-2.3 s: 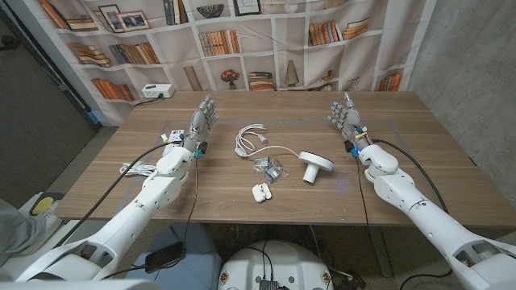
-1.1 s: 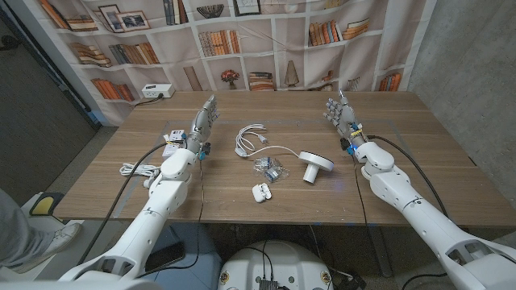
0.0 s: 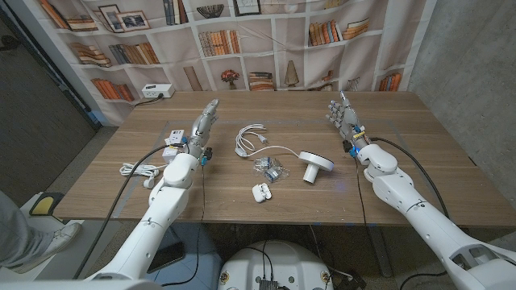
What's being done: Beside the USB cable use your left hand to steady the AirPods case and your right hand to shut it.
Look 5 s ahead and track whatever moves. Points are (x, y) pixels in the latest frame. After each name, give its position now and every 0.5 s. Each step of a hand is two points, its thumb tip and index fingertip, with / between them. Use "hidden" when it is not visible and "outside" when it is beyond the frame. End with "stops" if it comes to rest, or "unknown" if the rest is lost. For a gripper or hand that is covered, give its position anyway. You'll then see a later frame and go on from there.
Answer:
left robot hand: (218, 101)/(215, 100) (223, 104)/(218, 101) (225, 104)/(221, 101) (229, 105)/(224, 102) (231, 107)/(225, 104) (229, 112)/(221, 108) (228, 115)/(219, 110) (230, 114)/(220, 108) (232, 116)/(221, 109) (233, 118)/(221, 111) (235, 122)/(219, 113)

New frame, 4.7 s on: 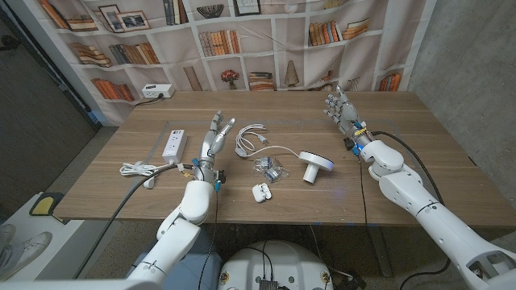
left robot hand: (234, 119)/(220, 111) (235, 123)/(218, 114) (237, 128)/(220, 117) (239, 132)/(222, 121) (243, 136)/(221, 123) (244, 142)/(220, 124) (247, 149)/(219, 124) (251, 151)/(221, 124) (253, 153)/(222, 123) (256, 156)/(223, 123) (256, 160)/(226, 125)

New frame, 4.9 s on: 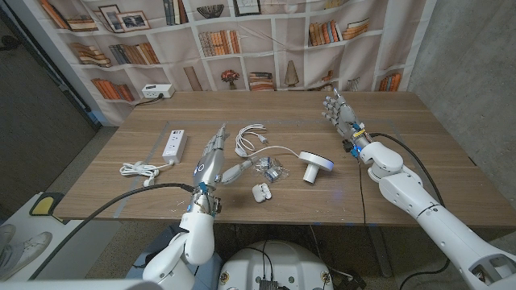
left robot hand: (256, 160)/(225, 124) (259, 164)/(229, 126) (260, 167)/(233, 129) (262, 171)/(239, 134) (263, 174)/(241, 135) (265, 177)/(243, 136) (267, 180)/(245, 138) (269, 181)/(249, 140) (269, 182)/(251, 141) (269, 185)/(253, 144) (268, 188)/(256, 146)

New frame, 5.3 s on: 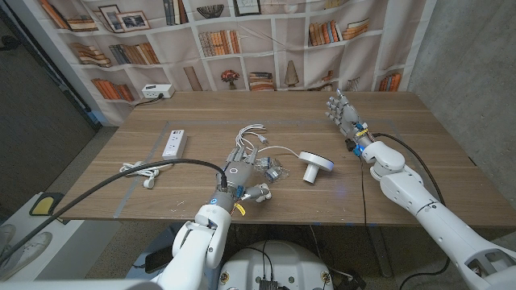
left robot hand: (268, 190)/(257, 148) (267, 193)/(258, 150) (265, 196)/(257, 153) (265, 199)/(256, 156) (265, 202)/(257, 159) (266, 204)/(259, 161) (267, 205)/(260, 163) stops

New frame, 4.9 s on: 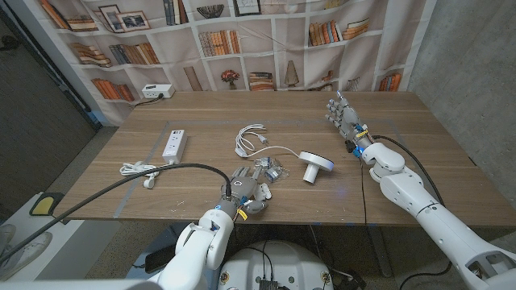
white AirPods case: (261, 193) (261, 193) (262, 194) (262, 195) (262, 194) (262, 187) (264, 176) (266, 164) (266, 153) (265, 146) (265, 140)
left robot hand: (267, 203)/(261, 166) (267, 203)/(262, 166) (265, 203)/(264, 165) (265, 204)/(264, 165) (265, 203)/(263, 163) (264, 197)/(261, 157) (269, 186)/(258, 146) (271, 173)/(256, 132) (271, 163)/(253, 122) (270, 156)/(249, 117) (270, 150)/(246, 112)

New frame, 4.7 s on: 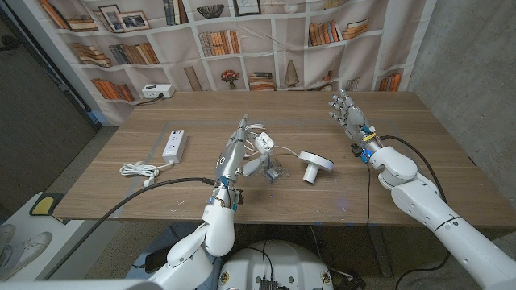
white AirPods case: (264, 143) (265, 138) (265, 132) (267, 128) (269, 126) (270, 125) (271, 125) (272, 126) stops
left robot hand: (269, 153)/(247, 114) (271, 147)/(246, 110) (273, 141)/(246, 106) (275, 136)/(248, 102) (276, 135)/(250, 101) (277, 133)/(251, 100) (278, 132)/(253, 100) (280, 133)/(254, 101) stops
right robot hand: (335, 101)/(342, 89) (334, 101)/(343, 89) (333, 101)/(343, 88) (331, 101)/(343, 88) (327, 103)/(338, 92) (324, 108)/(335, 95) stops

